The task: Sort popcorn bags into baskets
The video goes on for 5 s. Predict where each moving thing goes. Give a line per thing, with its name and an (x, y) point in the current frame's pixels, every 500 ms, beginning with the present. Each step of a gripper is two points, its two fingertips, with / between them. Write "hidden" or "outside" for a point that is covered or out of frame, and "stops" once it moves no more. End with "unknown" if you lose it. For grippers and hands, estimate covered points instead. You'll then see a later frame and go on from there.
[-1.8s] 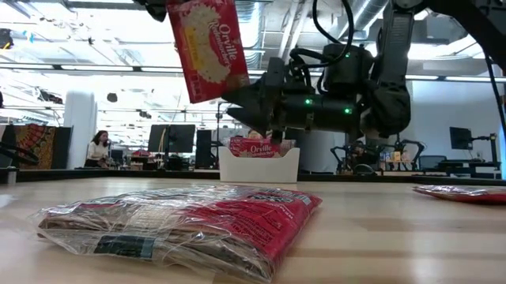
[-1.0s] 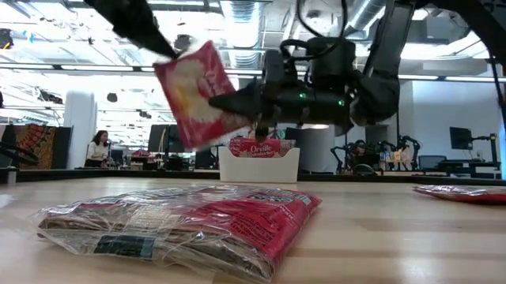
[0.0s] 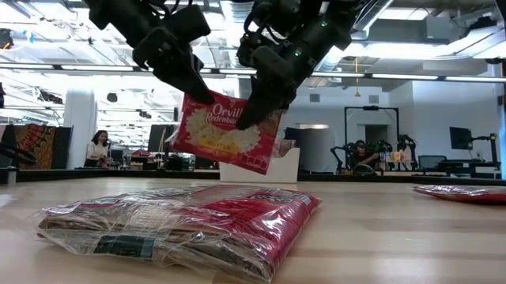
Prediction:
red popcorn bag: (228, 131) (237, 120) (248, 97) (256, 120) (261, 141) (260, 149) (259, 155) stops
robot's left gripper: (215, 101)/(214, 101) (220, 93)/(220, 93) (232, 79)/(232, 79) (244, 101)/(244, 101) (247, 123)/(247, 123) (246, 139)/(246, 140) (245, 139)/(246, 139) (241, 139)/(243, 141) (240, 108)/(241, 110) (222, 103)/(219, 101) (244, 106)/(243, 106)
robot's right gripper: (240, 125)/(241, 126) (246, 109)/(247, 111) (287, 93)/(297, 99) (310, 86)/(319, 94) (313, 90)/(321, 96) (312, 90)/(321, 96) (312, 89)/(321, 96) (312, 89)/(321, 96) (317, 99)/(326, 106) (356, 173)/(356, 179) (470, 156)/(466, 156)

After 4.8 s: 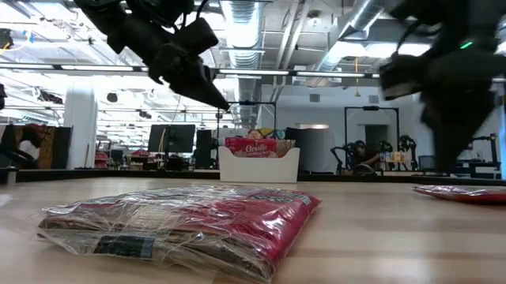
red popcorn bag: (470, 194) (471, 194) (470, 193) (396, 175) (357, 173) (347, 187) (322, 188) (323, 188) (322, 185) (328, 178) (343, 182)
robot's left gripper: (229, 107)/(227, 106) (242, 119)/(241, 119) (243, 116)/(242, 118) (239, 120)/(239, 123) (232, 129)/(232, 131) (229, 131)/(229, 134) (229, 131)/(229, 133) (220, 139)/(222, 140) (219, 139)/(221, 141) stops
robot's right gripper: (445, 170)/(441, 173) outside outside (381, 150)/(383, 152) (322, 121)/(332, 135) (406, 181)/(417, 183) (309, 113)/(311, 119) (304, 171)/(305, 169) (321, 204)/(321, 202) (345, 159)/(346, 159) (354, 141)/(366, 145)

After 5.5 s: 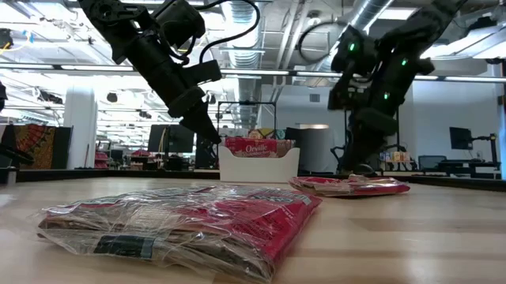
red popcorn bag: (349, 186) (341, 185) (319, 153) (294, 124) (279, 110) (264, 109) (259, 130) (258, 146) (258, 148) (258, 148) (259, 153)
robot's left gripper: (218, 139)/(220, 142) (219, 139)/(221, 141) (233, 127)/(235, 127) (248, 107)/(251, 104) (253, 99)/(254, 99) (245, 100)/(245, 100) (239, 111)/(239, 111) (238, 138)/(238, 138) (238, 138)/(238, 139) (238, 139)/(238, 139) (239, 145)/(239, 146)
robot's right gripper: (345, 169)/(344, 167) (359, 200)/(357, 200) (342, 145)/(342, 145) (322, 102)/(322, 102) (304, 84)/(305, 84) (314, 82)/(322, 76) (315, 85)/(329, 77) (315, 86)/(328, 80) (312, 86)/(325, 80) stops

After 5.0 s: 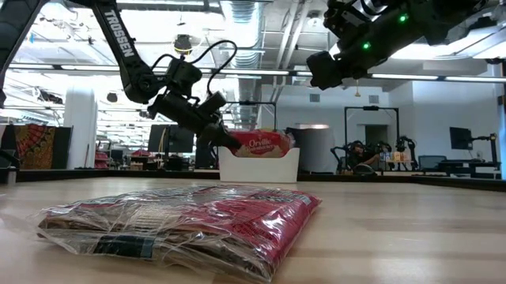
red popcorn bag: (183, 226) (183, 226) (183, 226) (183, 226) (183, 226) (183, 226) (182, 220) (204, 183) (240, 128) (255, 113) (256, 124)
robot's left gripper: (239, 145)/(239, 146) (238, 144)/(238, 146) (240, 138)/(241, 142) (233, 100)/(234, 103) (235, 110)/(233, 110) (214, 117)/(209, 118) (200, 110)/(195, 112) (199, 111)/(195, 113) (199, 108)/(192, 110) (210, 92)/(196, 93) (231, 112)/(219, 115)
robot's right gripper: (311, 84)/(325, 78) (311, 84)/(325, 78) (311, 84)/(325, 78) (314, 85)/(324, 89) (386, 107)/(384, 121) (346, 152)/(310, 147) (329, 220)/(274, 200) (310, 216)/(308, 216) (306, 108)/(306, 109) (299, 113)/(299, 114) (288, 104)/(288, 106)

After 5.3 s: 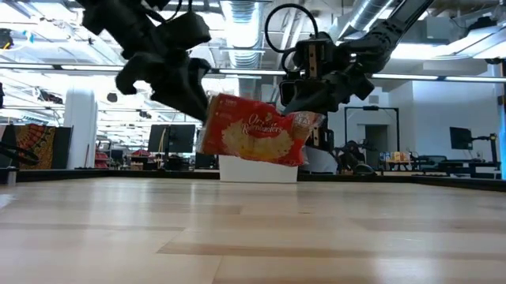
red popcorn bag: (256, 130) (250, 126) (245, 122) (236, 121) (230, 110) (233, 84) (235, 76) (235, 74) (235, 78) (235, 89) (243, 94)
robot's left gripper: (218, 115)/(213, 118) (219, 117)/(205, 127) (229, 112)/(228, 112) (215, 110)/(215, 110) (207, 118)/(207, 118) (215, 89)/(215, 89) (216, 82)/(216, 82) (217, 79)/(217, 78) (216, 81)/(216, 81) (216, 90)/(216, 90) (217, 91)/(217, 91)
robot's right gripper: (284, 111)/(284, 113) (280, 109)/(281, 110) (279, 101)/(279, 107) (303, 141)/(304, 151) (303, 123)/(302, 130) (294, 53)/(290, 62) (285, 59)/(285, 70) (275, 62)/(275, 64) (279, 62)/(279, 68) (264, 50)/(264, 63) (255, 71)/(255, 76)

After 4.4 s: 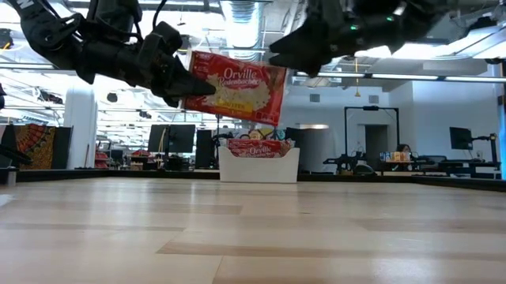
red popcorn bag: (234, 88) (241, 93) (249, 98) (254, 107) (252, 129) (257, 134) (259, 151) (260, 154) (260, 157) stops
robot's left gripper: (215, 90)/(215, 89) (216, 92)/(216, 91) (216, 97)/(216, 95) (187, 145)/(190, 146) (193, 138)/(196, 138) stops
robot's right gripper: (272, 47)/(271, 61) (255, 70)/(256, 77) (258, 81)/(258, 82) (272, 91)/(273, 91) (264, 117)/(265, 117) (270, 113)/(270, 113) (270, 137)/(270, 137) (269, 143)/(269, 143) (269, 145)/(270, 145) (275, 115)/(279, 118) (323, 110)/(323, 114)

